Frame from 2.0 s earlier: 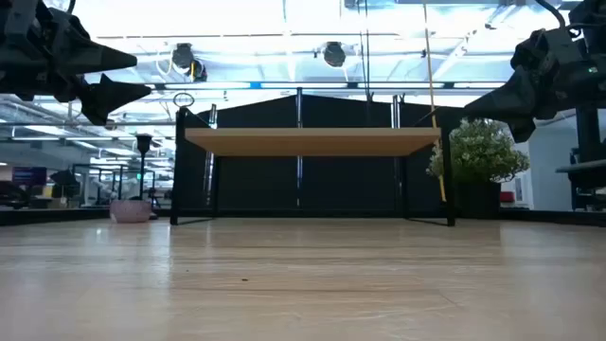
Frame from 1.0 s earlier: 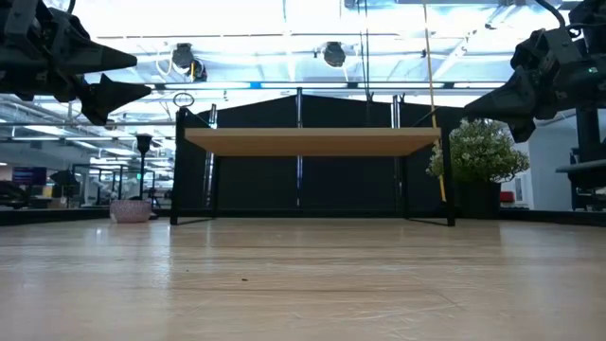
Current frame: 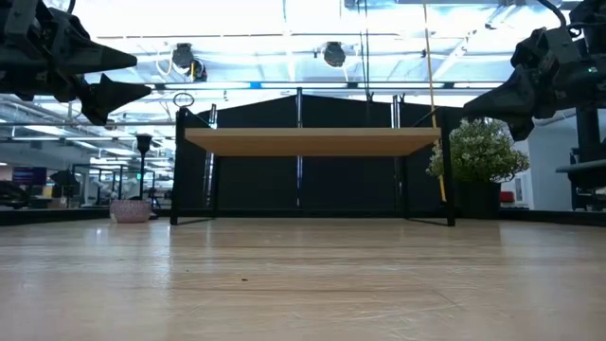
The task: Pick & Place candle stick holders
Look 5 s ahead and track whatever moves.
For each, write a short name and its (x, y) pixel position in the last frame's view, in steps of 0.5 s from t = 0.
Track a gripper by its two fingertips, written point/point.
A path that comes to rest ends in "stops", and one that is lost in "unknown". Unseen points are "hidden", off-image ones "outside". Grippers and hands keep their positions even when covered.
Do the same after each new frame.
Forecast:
robot's left gripper: (151, 90)/(135, 63) (151, 90)/(135, 63) (146, 35)/outside (143, 53)/(158, 35) (114, 72)/(138, 61) (135, 89)/(158, 84) (131, 109)/(155, 104) (133, 109)/(152, 104) (132, 109)/(152, 105) (131, 114)/(153, 116) (128, 116)/(151, 120)
robot's right gripper: (464, 125)/(464, 125) (462, 114)/(462, 114) stops

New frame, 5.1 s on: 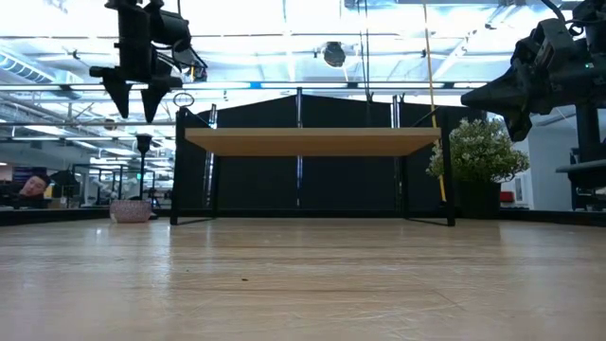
black candlestick holder: (142, 177) (142, 177) (142, 177) (138, 176) (128, 170) (132, 146) (160, 105) (218, 40) (290, 6) (315, 14) (323, 13)
robot's left gripper: (128, 117)/(151, 122) (122, 121)/(144, 130) (122, 133)/(143, 143) (132, 142)/(137, 145) (136, 143)/(138, 144) (140, 110)/(140, 110) (165, 64)/(165, 64) outside outside outside outside
robot's right gripper: (462, 113)/(462, 113) (462, 113)/(462, 113) (462, 113)/(462, 113) (462, 113)/(462, 113) (462, 113)/(462, 113) (462, 112)/(462, 112) (461, 103)/(461, 103) (456, 75)/(456, 75) (421, 12)/(421, 12) outside (317, 4)/(318, 14)

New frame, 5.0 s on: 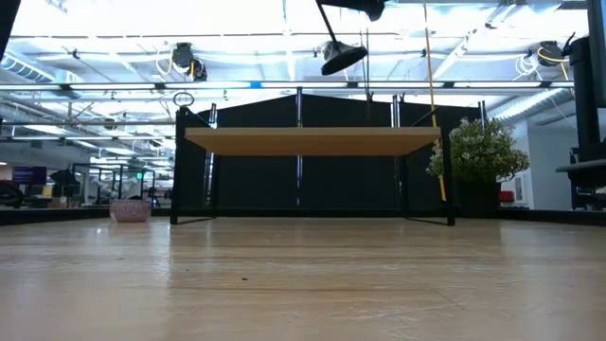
black candlestick holder: (323, 13) (331, 19) (344, 12) (338, 14) (334, 17) (332, 20) (332, 28) (349, 47) (366, 66) (380, 82) (381, 91)
robot's left gripper: outside outside outside outside outside outside outside (247, 7)/outside (223, 28)/(231, 20) (191, 43)/(197, 32) (162, 53)/(167, 41)
robot's right gripper: (317, 4)/(318, 14) outside/(317, 10) (317, 6)/(319, 17) (318, 8)/(319, 16) (318, 11)/(318, 12) (319, 14)/(319, 15) (321, 23)/(321, 23) (342, 44)/(342, 45) (360, 68)/(360, 69) (380, 80)/(380, 80) (383, 90)/(383, 90)

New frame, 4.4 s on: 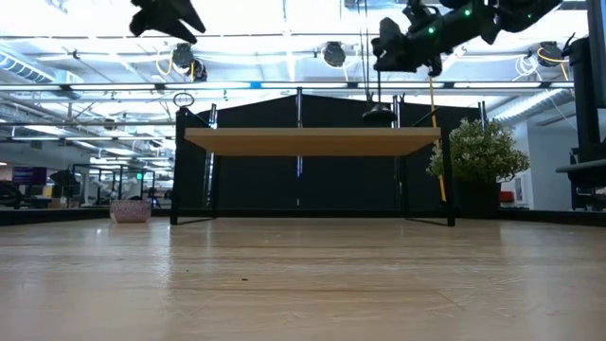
black candlestick holder: (380, 81) (381, 89) (383, 98) (383, 103) stops
robot's left gripper: (197, 42)/(204, 32) (166, 53)/(171, 41) (160, 53)/(165, 40) (160, 52)/(165, 40) (161, 52)/(165, 40) (160, 53)/(165, 40) (161, 51)/(164, 37) (161, 52)/(164, 38) (139, 49)/(142, 30) outside outside
robot's right gripper: (378, 76)/(378, 77) (383, 89)/(383, 89) (384, 93)/(385, 93) (380, 100)/(380, 100) (378, 100)/(383, 102) (382, 89)/(393, 93) (401, 60)/(409, 66) (415, 51)/(415, 51) (415, 47)/(415, 47) (421, 35)/(421, 36) (436, 47)/(436, 47)

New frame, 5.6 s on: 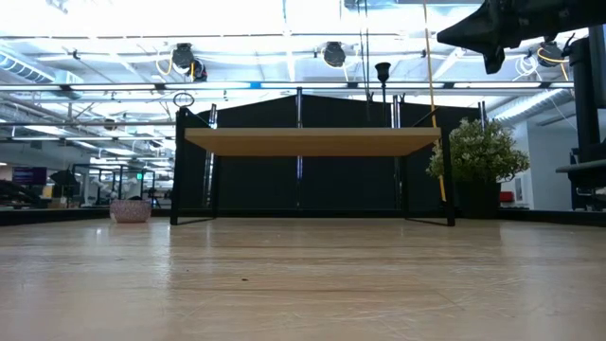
black candlestick holder: hidden hidden hidden (192, 16) (234, 2) (295, 6) (355, 10) (391, 16) (392, 24) (396, 27) (396, 35)
robot's right gripper: (436, 49)/(436, 49) (436, 49)/(436, 49) (435, 38)/(435, 38) outside outside outside (360, 6)/(356, 25) (352, 22)/(351, 34) (352, 28)/(352, 30) (354, 33)/(353, 34) (362, 23)/(362, 24)

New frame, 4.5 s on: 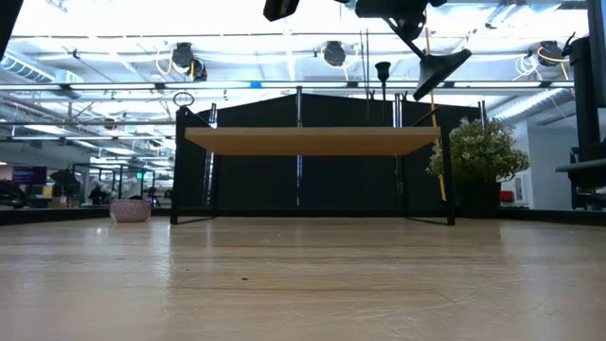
black candlestick holder: (396, 27) (396, 35) (396, 42) (396, 49) (398, 64) (398, 76) (398, 86) (398, 87) stops
robot's left gripper: outside outside (227, 13)/outside (198, 30)/(209, 10) (167, 30)/(172, 6) (147, 21)/outside (144, 26)/(146, 3) stops
robot's right gripper: (354, 33)/(353, 34) (362, 23)/(362, 24) outside (386, 42)/(386, 43) (387, 58)/(388, 59) (382, 76)/(383, 77) (387, 80)/(387, 80) (387, 82)/(388, 82) (385, 82)/(390, 85) (381, 77)/(393, 83) (386, 70)/(402, 79)

